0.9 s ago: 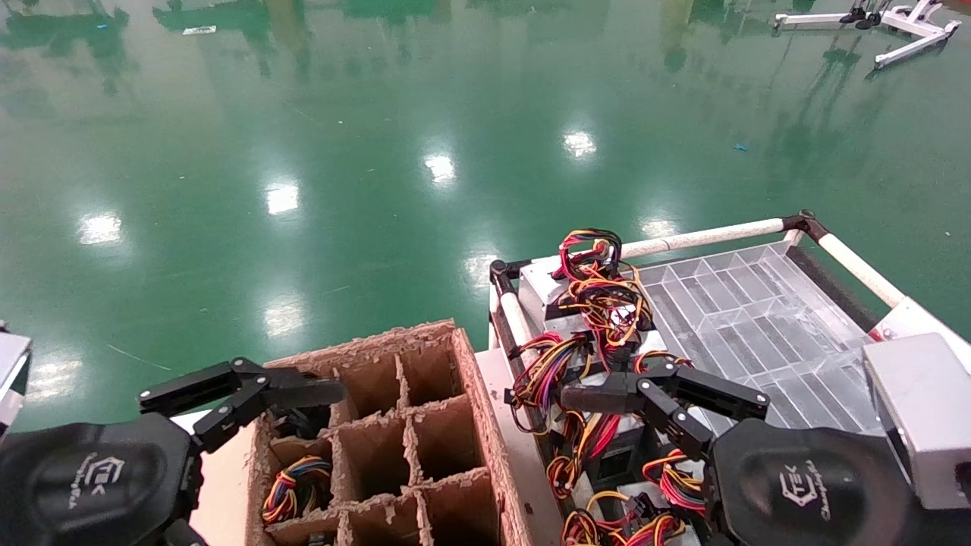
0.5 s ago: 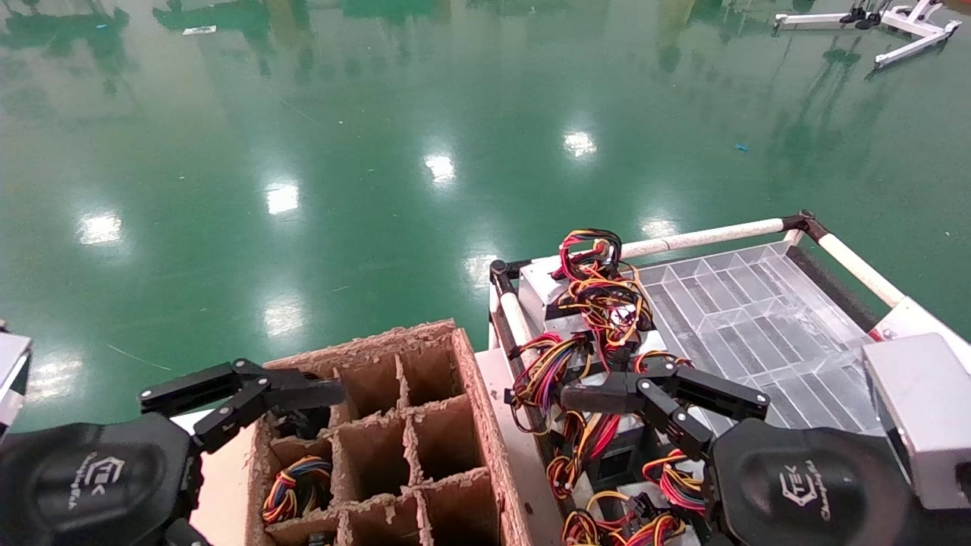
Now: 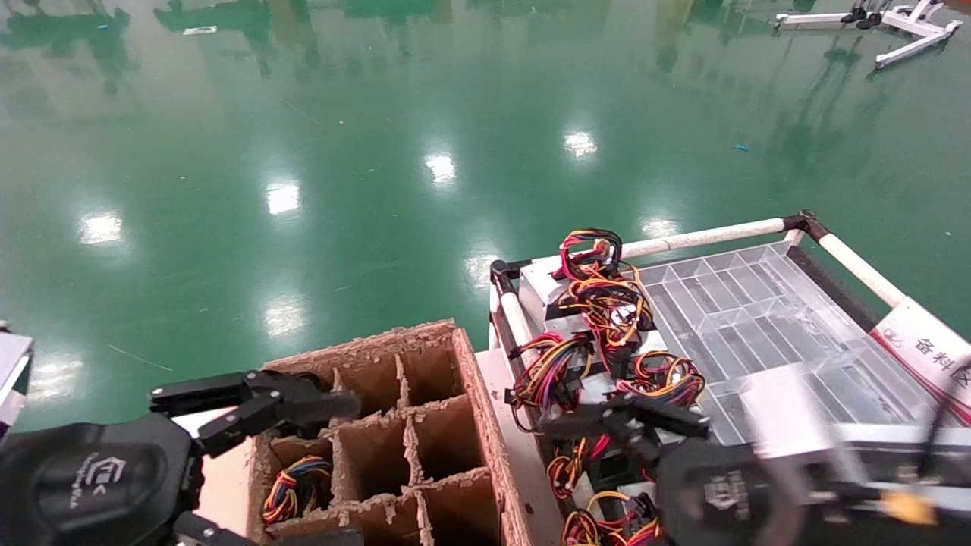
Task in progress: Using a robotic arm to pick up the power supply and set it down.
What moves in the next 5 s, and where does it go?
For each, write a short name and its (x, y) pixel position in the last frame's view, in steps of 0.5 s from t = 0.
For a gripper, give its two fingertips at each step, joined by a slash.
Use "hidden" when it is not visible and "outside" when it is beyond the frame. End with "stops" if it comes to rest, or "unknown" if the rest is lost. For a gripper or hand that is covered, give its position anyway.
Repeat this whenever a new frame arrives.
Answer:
gray power supply with colored cables: hidden hidden hidden hidden hidden hidden hidden (297, 538) (320, 483) (465, 297) (577, 171)
robot's left gripper: (351, 538)/(352, 397) (367, 496)/(367, 423) (372, 468)/(372, 447) (373, 462)/(372, 452) (371, 480)/(370, 436) (359, 522)/(358, 406) outside/(346, 390) stops
robot's right gripper: outside/(540, 454) outside/(441, 482) outside/(344, 519) outside outside outside outside (273, 509)/(275, 504) (330, 372)/(332, 369) (430, 182)/(432, 180) (559, 46)/(561, 43)

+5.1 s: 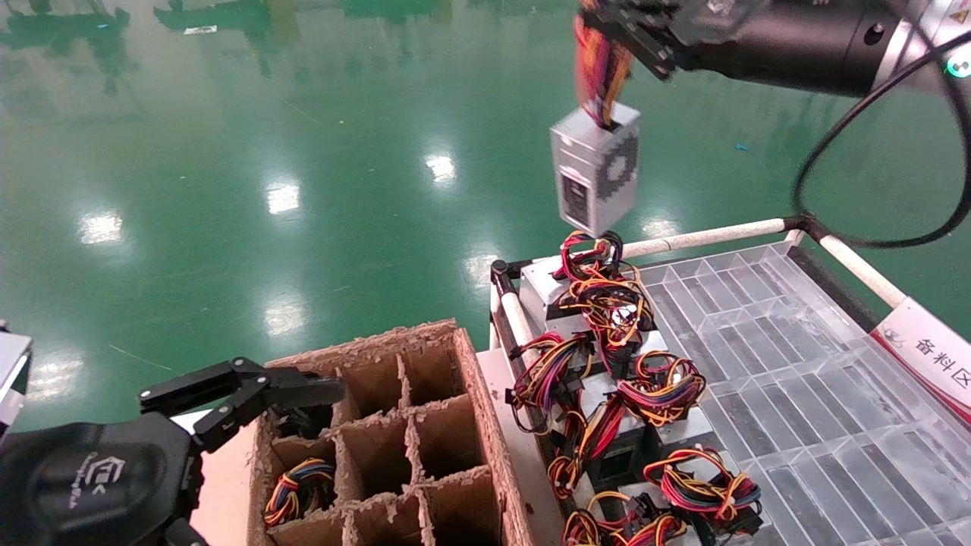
gray power supply with colored cables: (596, 150) (637, 177) (678, 204) (656, 250) (642, 271) (642, 273) (644, 282) (647, 284) (647, 282) (639, 279) (636, 278)
robot's right gripper: (577, 45)/(579, 42) (661, 37)/(663, 33) (679, 95)/(681, 91) (642, 169)/(643, 166) (629, 194)/(630, 191) (639, 200)/(641, 198) (638, 210)/(640, 208) (657, 220)/(659, 218) (660, 226)/(664, 222) (657, 224)/(671, 207) (643, 217)/(675, 183)

